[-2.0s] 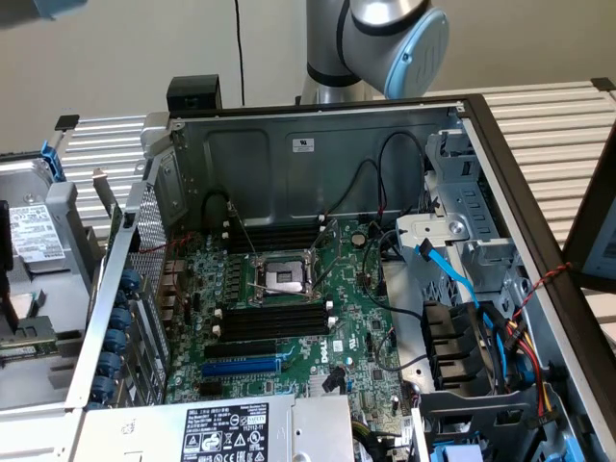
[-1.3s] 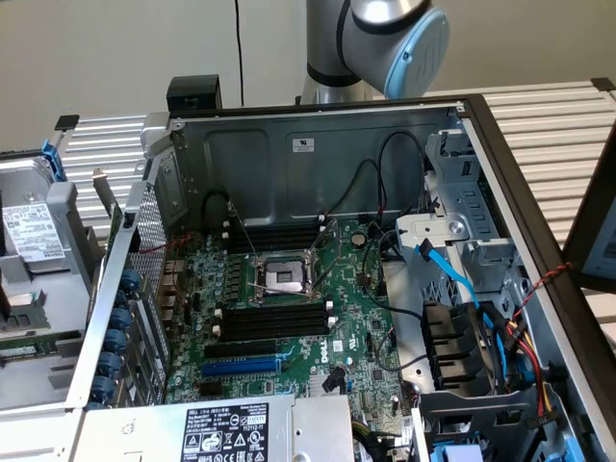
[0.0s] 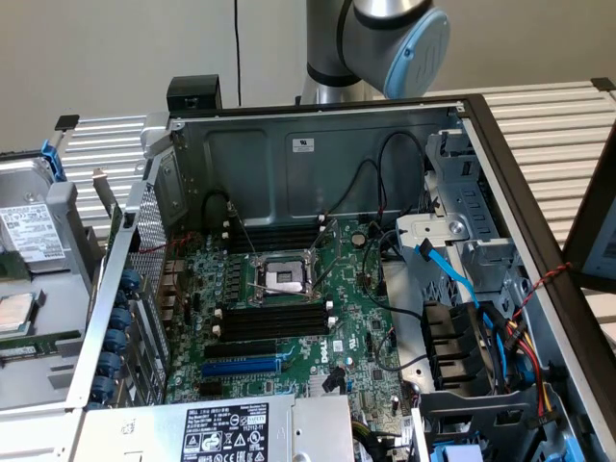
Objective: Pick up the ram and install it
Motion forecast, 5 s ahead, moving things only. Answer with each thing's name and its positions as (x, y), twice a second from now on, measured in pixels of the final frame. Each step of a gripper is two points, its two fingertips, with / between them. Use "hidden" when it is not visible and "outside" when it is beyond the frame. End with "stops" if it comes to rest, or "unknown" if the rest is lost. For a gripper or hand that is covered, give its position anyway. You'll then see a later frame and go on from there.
green RAM stick: (5, 267) (4, 244) (3, 223) (1, 215) (2, 211) (4, 202) (8, 197) (14, 196) (26, 195) (49, 193) (71, 191)
black two-finger gripper: outside outside outside outside outside outside (0, 199)/(0, 193) (19, 197)/(21, 192) (40, 195)/(43, 190) (64, 193)/(67, 187) (89, 191)/(91, 185)

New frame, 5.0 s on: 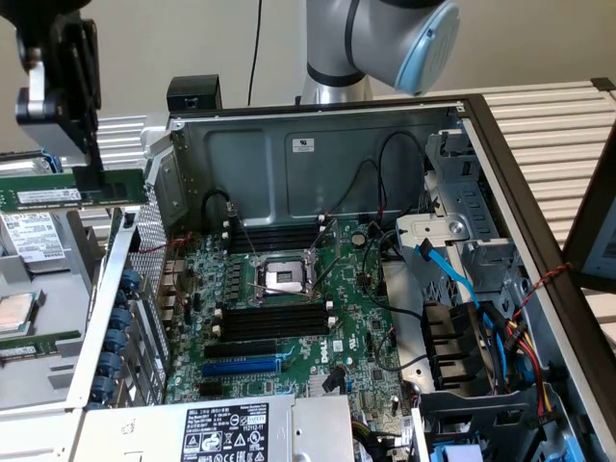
green RAM stick: (71, 191) (95, 188) (119, 186) (143, 184) (168, 182) (193, 180) (217, 178) (229, 177) (241, 176) (254, 175) (266, 174)
black two-finger gripper: (89, 191)/(91, 185) (114, 188)/(117, 182) (140, 185)/(142, 180) (166, 183)/(167, 177) (191, 182)/(192, 176) (215, 180)/(217, 174) (240, 178)/(241, 172) (253, 177)/(253, 171) (265, 175)/(265, 170) (278, 174)/(278, 168) (291, 173)/(290, 167)

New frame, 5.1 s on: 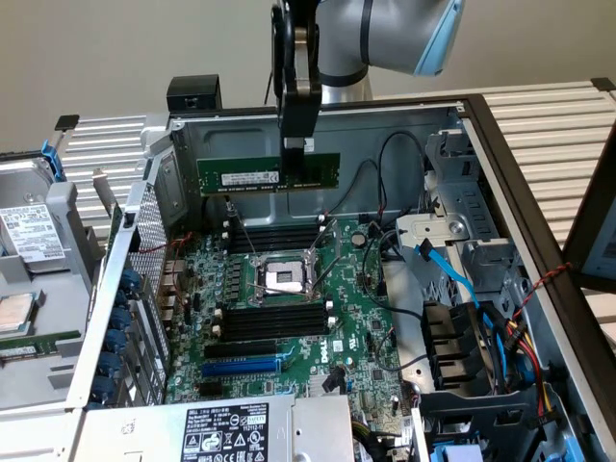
green RAM stick: (269, 174) (269, 167) (269, 161) (269, 161) (269, 161) (268, 164) (265, 179) (263, 193) (265, 205) (267, 217) (269, 228)
black two-finger gripper: (294, 172)/(293, 167) (292, 166)/(292, 160) (292, 161)/(291, 155) (292, 161)/(291, 155) (292, 161)/(291, 155) (291, 164)/(290, 158) (286, 179)/(285, 173) (281, 194)/(281, 189) (283, 206)/(283, 200) (285, 218)/(285, 212) (287, 229)/(287, 223)

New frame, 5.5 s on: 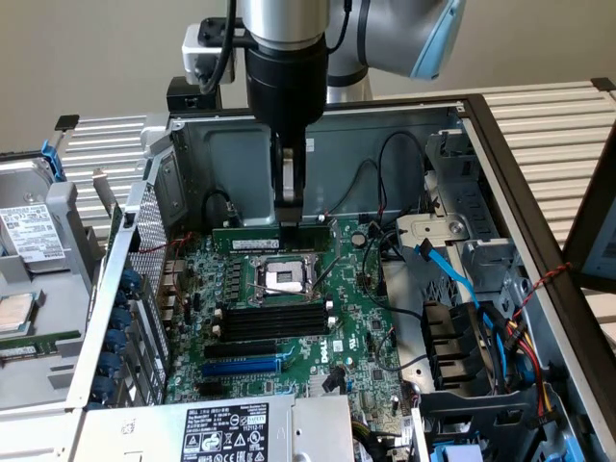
green RAM stick: (271, 240) (273, 250) (274, 260) (275, 269) (273, 275) (271, 282) (271, 290) (271, 298) (271, 304) (271, 307) (272, 309)
black two-finger gripper: (289, 241)/(289, 235) (290, 251)/(290, 245) (291, 261)/(291, 255) (291, 270)/(291, 264) (288, 277)/(288, 271) (287, 284)/(287, 278) (286, 291)/(286, 285) (286, 299)/(286, 293) (287, 305)/(287, 299) (288, 307)/(288, 302) (288, 309)/(288, 305)

